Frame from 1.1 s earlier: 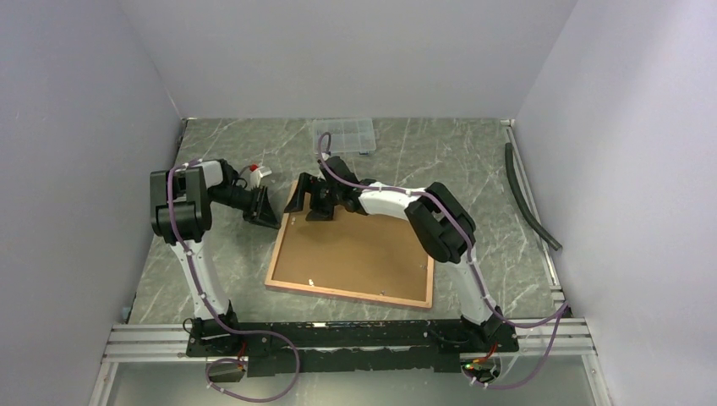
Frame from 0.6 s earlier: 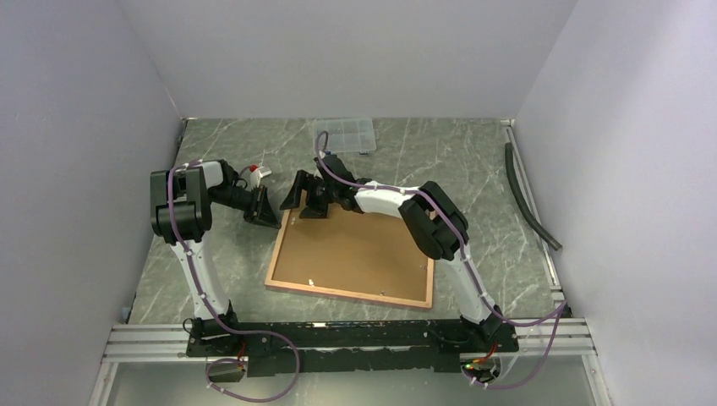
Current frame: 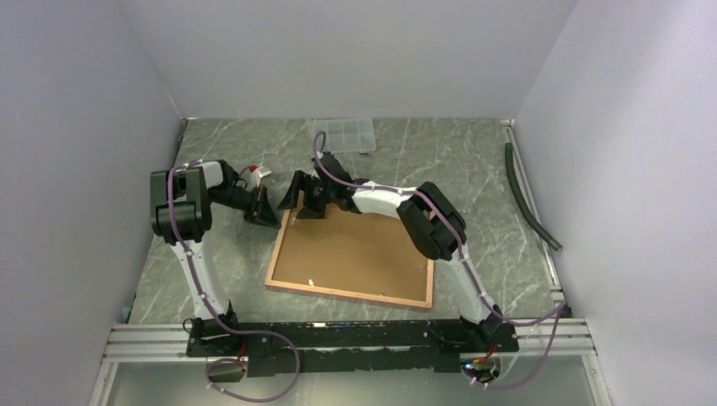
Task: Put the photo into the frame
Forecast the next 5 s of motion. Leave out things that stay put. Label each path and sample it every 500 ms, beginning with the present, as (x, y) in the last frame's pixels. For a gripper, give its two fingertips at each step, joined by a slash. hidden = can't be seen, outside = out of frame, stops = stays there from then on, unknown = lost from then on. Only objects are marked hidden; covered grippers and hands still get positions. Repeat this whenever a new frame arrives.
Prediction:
pink picture frame with photo: (356, 241) (356, 241) (356, 241) (356, 241) (356, 241) (356, 241) (356, 241) (368, 247) (376, 244) (354, 235) (347, 230)
robot's left gripper: (281, 226)/(281, 226) (281, 226)/(281, 226) (281, 226)/(281, 226) (281, 226)/(281, 226) (281, 226)/(281, 226) (270, 215)/(274, 213) (243, 202)/(257, 201) (229, 193)/(249, 201) (245, 228)/(258, 252) (266, 212)/(266, 247) (281, 216)/(280, 222)
robot's right gripper: (279, 209)/(297, 217) (277, 213)/(296, 220) (276, 214)/(295, 221) (273, 214)/(291, 221) (273, 215)/(290, 221) (307, 228)/(327, 219) (333, 294)/(346, 277) (338, 295)/(343, 288) (336, 276)/(337, 275) (312, 244)/(313, 243) (309, 239)/(310, 237)

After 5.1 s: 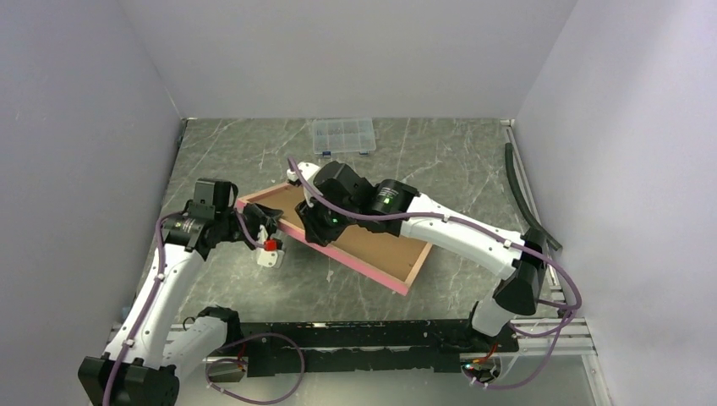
pink picture frame with photo: (346, 229) (342, 222) (336, 216) (338, 209) (362, 208) (367, 218) (359, 223) (352, 230) stops
robot's left gripper: (281, 216)/(280, 221) (280, 205)/(279, 212) (280, 191)/(280, 208) (271, 160)/(281, 199) (242, 147)/(262, 173) (245, 173)/(264, 192) (240, 189)/(261, 200) (239, 189)/(261, 198) (239, 191)/(262, 198) (240, 204)/(264, 206) (238, 206)/(263, 210)
robot's right gripper: (307, 239)/(314, 231) (325, 249)/(339, 222) (333, 228)/(337, 220) (329, 198)/(335, 191) (392, 174)/(398, 175) (411, 218)/(417, 221) (403, 219)/(409, 222) (396, 230)/(409, 237) (409, 217)/(436, 227) (457, 193)/(488, 204) (471, 203)/(501, 216)

